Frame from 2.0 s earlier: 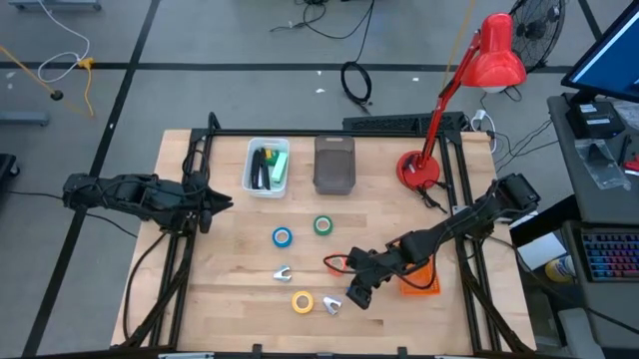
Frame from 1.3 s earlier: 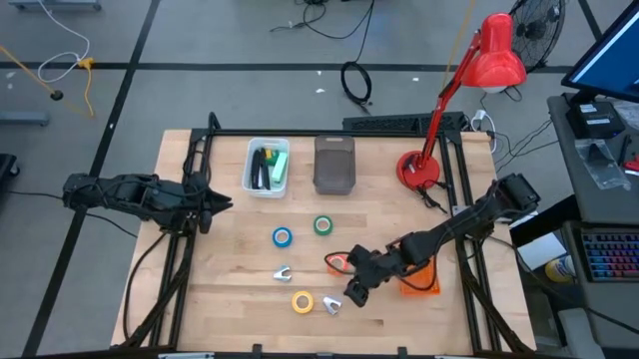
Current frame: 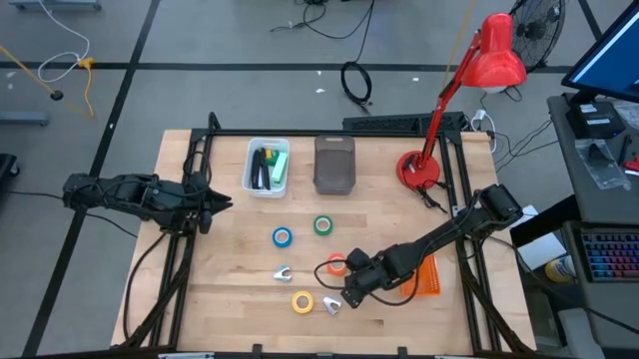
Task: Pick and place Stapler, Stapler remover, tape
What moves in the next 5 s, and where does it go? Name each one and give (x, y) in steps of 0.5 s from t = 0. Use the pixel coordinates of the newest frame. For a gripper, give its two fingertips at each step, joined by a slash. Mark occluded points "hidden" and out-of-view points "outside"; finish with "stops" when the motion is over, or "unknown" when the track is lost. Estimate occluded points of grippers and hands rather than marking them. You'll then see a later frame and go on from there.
robot's right gripper: (349, 289)/(362, 277) (347, 291)/(359, 279) (345, 295)/(358, 283) (345, 295)/(357, 283) (344, 294)/(355, 282) (355, 289)/(366, 278) (359, 286)/(366, 279) (360, 285)/(365, 280) (358, 289)/(367, 280) (362, 292)/(370, 284) (362, 293)/(370, 286)

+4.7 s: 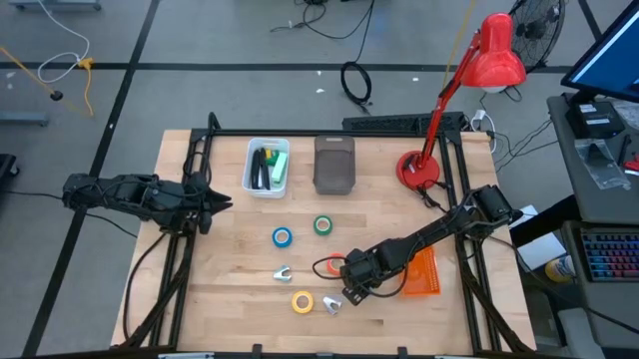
small blue stapler: hidden hidden hidden hidden hidden hidden hidden (297, 162) (283, 157) stops
robot's left gripper: (232, 199)/(234, 204) (232, 199)/(234, 204) (232, 199)/(234, 204) (232, 199)/(234, 204) (232, 198)/(234, 203) (242, 193)/(243, 198) (265, 182)/(268, 186) (270, 160)/(273, 163) (267, 151)/(272, 155) (271, 148)/(273, 155) (280, 157)/(282, 163)
robot's right gripper: (363, 293)/(371, 285) (362, 291)/(370, 285) (367, 287)/(372, 284) (366, 283)/(369, 281) (343, 259)/(346, 258) (309, 211)/(311, 210) (304, 175)/(305, 174) (292, 164)/(293, 162) (281, 156)/(281, 154) stops

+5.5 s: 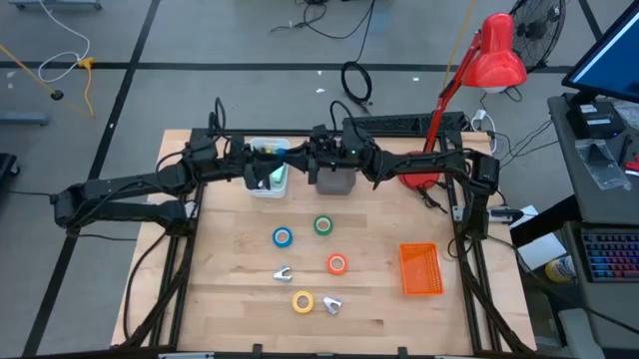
small blue stapler: (281, 154) (280, 155) (280, 156) (278, 163) stops
robot's right gripper: (280, 155)/(280, 153) (278, 159)/(279, 157) (278, 161)/(278, 160) (276, 166)/(277, 165) (276, 167)/(277, 166) (276, 167)/(277, 165) (275, 169)/(276, 168) (275, 171)/(276, 169) (275, 171)/(276, 170) (276, 165)/(276, 164) (276, 166)/(276, 165)

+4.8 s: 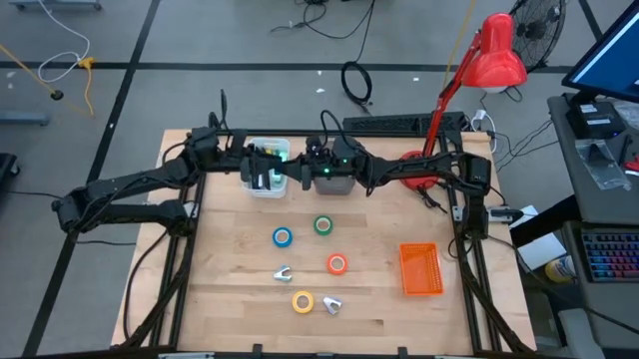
robot's left gripper: (282, 158)/(282, 162) (284, 161)/(284, 162) (284, 159)/(284, 160) (277, 147)/(277, 148) (264, 152)/(266, 153) (274, 152)/(276, 153) (273, 155)/(276, 156) (273, 160)/(279, 161) (269, 140)/(277, 143) (241, 165)/(245, 169) (232, 175)/(234, 179)
robot's right gripper: (276, 166)/(276, 165) (276, 166)/(276, 165) (276, 166)/(277, 164) (279, 164)/(281, 161) (289, 172)/(290, 170) (289, 176)/(289, 173) (289, 178)/(289, 175) (288, 176)/(288, 174) (291, 182)/(290, 180) (297, 198)/(294, 195) (304, 203)/(304, 198)

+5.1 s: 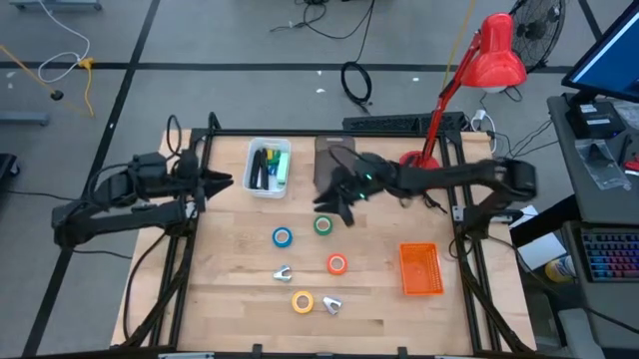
red tape roll: (337, 264) (337, 264) (337, 264) (337, 264) (337, 264) (337, 264) (337, 264) (337, 264) (337, 264) (338, 262) (333, 208)
robot's left gripper: (233, 176)/(234, 181) (246, 189)/(246, 194) stops
robot's right gripper: (314, 208)/(314, 202) (341, 249)/(341, 243) (344, 260)/(345, 253) (341, 262)/(342, 255) (338, 259)/(338, 254) (339, 259)/(339, 254) (339, 259)/(339, 248) (336, 258)/(336, 247) (337, 261)/(337, 251) (337, 255)/(337, 250) (335, 240)/(336, 238)

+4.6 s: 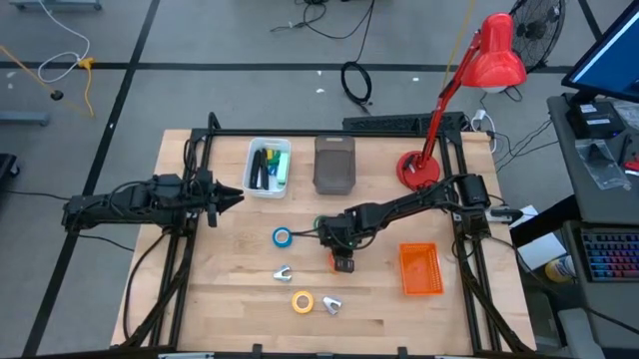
red tape roll: (338, 261) (332, 195) (329, 158) (333, 165) (337, 173) (337, 173) hidden (336, 173) stops
robot's right gripper: (337, 254)/(338, 252) (330, 216)/(331, 214) (329, 150)/(330, 149) (335, 166)/(336, 164) (338, 168)/(339, 166) (338, 170)/(340, 164) (325, 186)/(325, 178) (323, 230)/(321, 223) (326, 239)/(322, 228) (328, 239)/(324, 229) (325, 234)/(325, 232)

